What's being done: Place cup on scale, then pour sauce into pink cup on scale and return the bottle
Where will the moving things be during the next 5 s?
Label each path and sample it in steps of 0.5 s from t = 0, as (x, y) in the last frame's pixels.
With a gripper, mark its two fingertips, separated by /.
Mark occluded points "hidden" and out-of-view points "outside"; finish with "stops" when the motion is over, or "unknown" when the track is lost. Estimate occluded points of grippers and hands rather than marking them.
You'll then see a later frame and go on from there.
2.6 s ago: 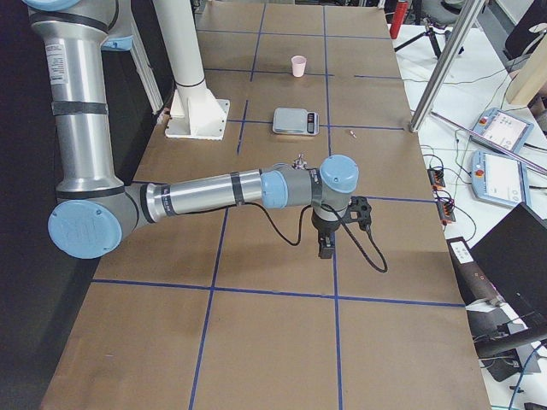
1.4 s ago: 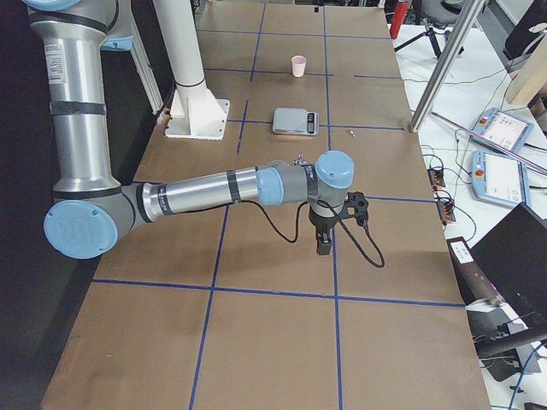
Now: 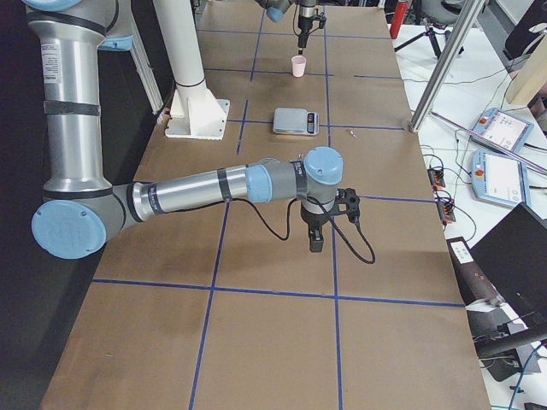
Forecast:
pink cup: (298, 66) (301, 68) (304, 70) (300, 83) (291, 104) (290, 109) stops
robot's left gripper: (302, 50)/(299, 56) (298, 59)/(295, 64) (298, 64)/(298, 66) (301, 78)/(301, 79) (288, 102)/(288, 102) (288, 105)/(288, 106) (288, 104)/(289, 106) (291, 92)/(294, 96) (295, 88)/(298, 91) stops
robot's right gripper: (310, 221)/(313, 249) (309, 222)/(313, 250) (310, 222)/(313, 249) (309, 218)/(313, 245) (309, 217)/(313, 244) (306, 220)/(311, 248) (301, 216)/(307, 243) (290, 196)/(296, 223) (275, 181)/(280, 207) (276, 185)/(281, 208) (271, 178)/(275, 197)

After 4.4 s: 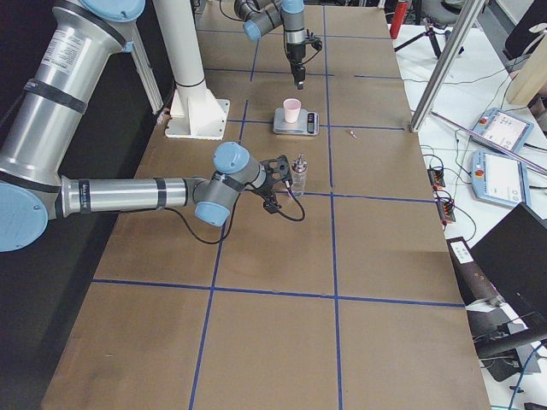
robot's right gripper: (274, 183)/(279, 207) (272, 181)/(277, 201) (268, 169)/(271, 188) (273, 163)/(276, 182) (281, 169)/(284, 188) (285, 167)/(288, 186) (288, 168)/(290, 186) (290, 170)/(292, 189) (291, 171)/(292, 189) (294, 171)/(296, 189) (298, 172)/(299, 190)

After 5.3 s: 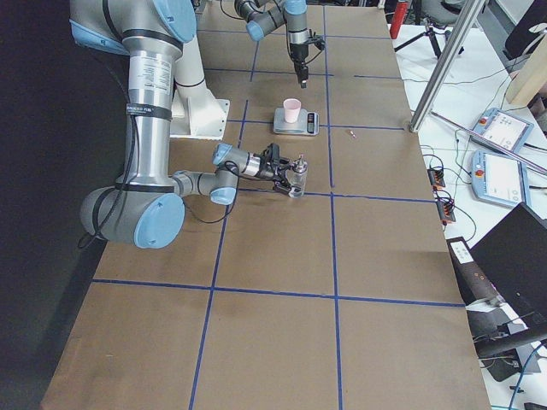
clear glass sauce bottle with metal spout: (297, 178) (298, 178) (300, 176) (306, 163) (312, 149) (317, 135) (314, 126) (312, 118) (310, 115) stops
robot's left gripper: (300, 85)/(303, 89) (300, 85)/(303, 89) (300, 85)/(303, 89) (300, 85)/(303, 89) (300, 85)/(303, 88) (300, 84)/(303, 88) (307, 75)/(309, 79) (322, 58)/(323, 62) (327, 44)/(327, 49) (330, 34)/(330, 39) (331, 32)/(330, 37)
robot's right gripper: (299, 172)/(300, 190) (301, 170)/(302, 188) (305, 172)/(306, 189) (309, 169)/(311, 181) (317, 150)/(320, 159) (323, 134)/(327, 141) (324, 123)/(329, 128) (317, 118)/(322, 121) (314, 118)/(319, 114) (310, 122)/(316, 112) (310, 122)/(316, 109)

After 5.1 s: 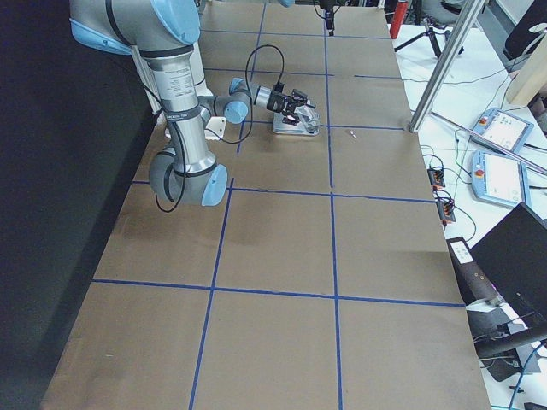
clear glass sauce bottle with metal spout: (306, 116) (306, 114) (307, 112) (306, 115) (302, 120) (298, 127) (293, 136) (291, 152) (292, 159) (293, 166) (292, 170)
robot's right gripper: (310, 122)/(316, 109) (311, 121)/(315, 106) (311, 119)/(315, 105) (311, 119)/(316, 105) (308, 124)/(312, 115) (303, 124)/(306, 125) (300, 135)/(302, 143) (299, 149)/(299, 161) (301, 159)/(300, 171) (301, 163)/(301, 175) (301, 168)/(300, 180)

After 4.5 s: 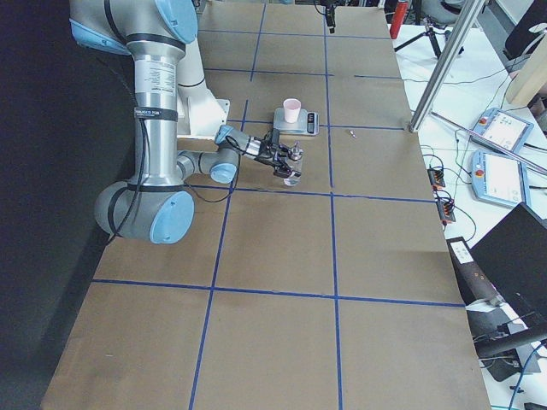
robot's right gripper: (301, 164)/(301, 176) (301, 168)/(300, 180) (300, 167)/(298, 184) (299, 168)/(298, 185) (298, 168)/(297, 186) (295, 166)/(294, 184) (285, 167)/(284, 185) (272, 175)/(272, 193) (282, 189)/(281, 208) (307, 191)/(307, 210) (334, 203)/(337, 223)

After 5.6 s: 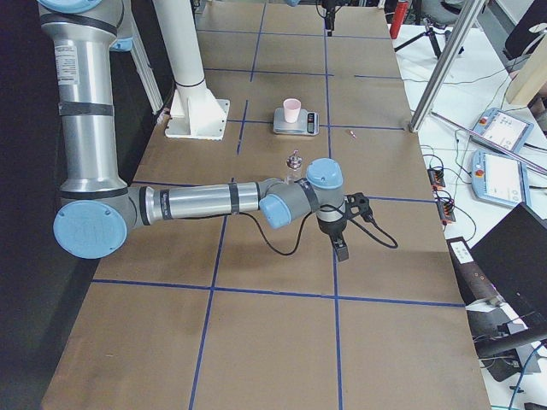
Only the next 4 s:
robot's left gripper: (330, 32)/(328, 38) (333, 15)/(328, 22) (316, 5)/(311, 11) (315, 3)/(308, 10) outside outside stops
robot's right gripper: (333, 235)/(343, 258) (302, 256)/(311, 285) (284, 265)/(290, 295) (286, 266)/(292, 296) (286, 273)/(292, 303) stops

